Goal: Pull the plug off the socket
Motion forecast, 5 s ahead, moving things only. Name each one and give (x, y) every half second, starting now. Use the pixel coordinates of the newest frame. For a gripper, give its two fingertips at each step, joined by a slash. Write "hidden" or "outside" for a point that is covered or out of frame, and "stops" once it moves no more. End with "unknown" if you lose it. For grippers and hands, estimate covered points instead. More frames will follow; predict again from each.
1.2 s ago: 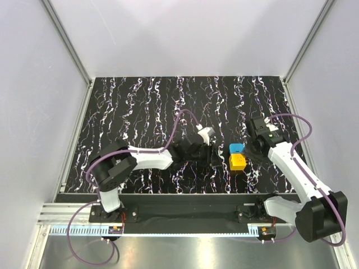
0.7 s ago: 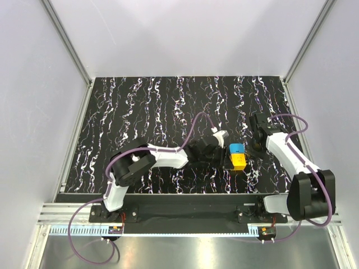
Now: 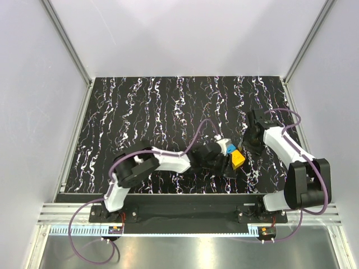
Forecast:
blue plug: (231, 149) (227, 149) (227, 149) (227, 149) (227, 151) (226, 155) (228, 156) (227, 156) (226, 155) (222, 153) (210, 150)
robot's left gripper: (230, 175)/(236, 176) (213, 149)/(221, 149) (216, 152)/(224, 151) (221, 150)/(228, 148) (220, 153)/(222, 151) (222, 158)/(224, 157) (222, 157)/(223, 156) (222, 157)/(223, 156) (221, 155)/(222, 154) (217, 154)/(218, 153) (207, 150)/(208, 149)
robot's right gripper: (241, 150)/(252, 155) (238, 147)/(255, 157) (235, 150)/(251, 160) (234, 151)/(250, 161) (233, 155)/(249, 167) (233, 156)/(248, 167) (233, 159)/(247, 168) (234, 161)/(245, 168) (233, 159)/(244, 167) stops

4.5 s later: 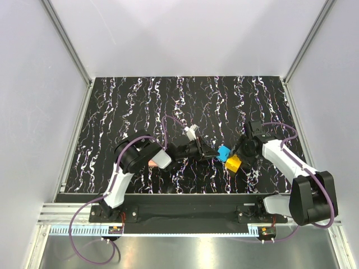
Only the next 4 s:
blue plug: (223, 153) (211, 150) (199, 147) (181, 162) (174, 161) stops
yellow cube socket: (234, 163) (235, 163) (235, 163) (236, 163) (236, 163) (235, 162) (231, 154) (207, 134) (196, 131)
robot's left gripper: (218, 154)/(219, 153) (208, 150)/(209, 149) (196, 145)/(198, 145) (176, 163)/(178, 163) (170, 163)/(172, 163) (160, 163)/(171, 162) (156, 161)/(166, 160) (152, 167)/(162, 166) (151, 168)/(162, 166)
robot's right gripper: (230, 158)/(241, 165) (232, 157)/(242, 165) (232, 157)/(243, 165) (232, 157)/(243, 165) (232, 157)/(243, 165) (232, 157)/(243, 165) (226, 148)/(238, 152) (196, 129)/(207, 130) (190, 129)/(202, 129)

